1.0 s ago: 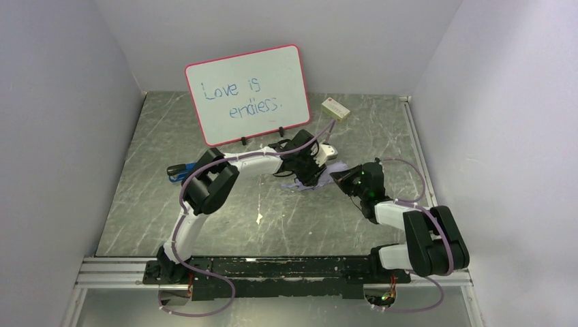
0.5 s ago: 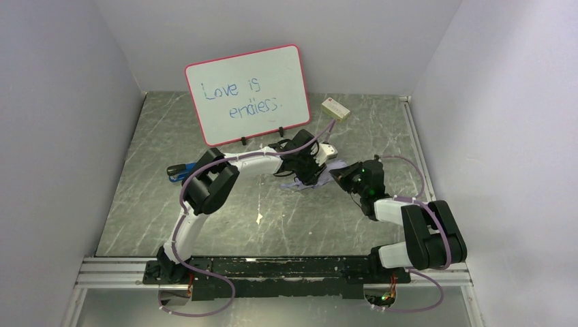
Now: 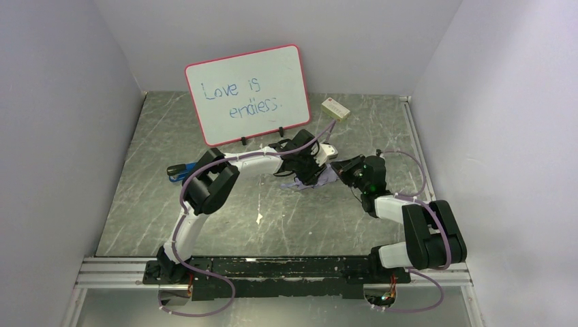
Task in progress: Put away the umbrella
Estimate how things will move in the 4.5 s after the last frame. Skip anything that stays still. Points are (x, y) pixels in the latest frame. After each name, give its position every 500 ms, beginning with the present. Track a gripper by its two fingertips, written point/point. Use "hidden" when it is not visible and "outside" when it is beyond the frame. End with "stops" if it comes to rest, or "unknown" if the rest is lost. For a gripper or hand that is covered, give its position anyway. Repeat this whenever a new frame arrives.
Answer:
robot's left gripper: (309, 179)/(313, 186) (309, 179)/(313, 186) (309, 179)/(313, 186) (310, 179)/(313, 186) (310, 178)/(313, 184) (299, 180)/(304, 188) (288, 170)/(299, 187) (244, 140)/(269, 151) (194, 148)/(224, 150) (181, 156)/(212, 155)
robot's right gripper: (332, 163)/(333, 164) (332, 162)/(333, 164) (329, 164)/(330, 165) (330, 165)/(330, 166) (350, 139)/(354, 143) (356, 149)/(365, 156) (355, 139)/(374, 153) (353, 136)/(378, 146) (361, 136)/(388, 142) (367, 136)/(395, 142)

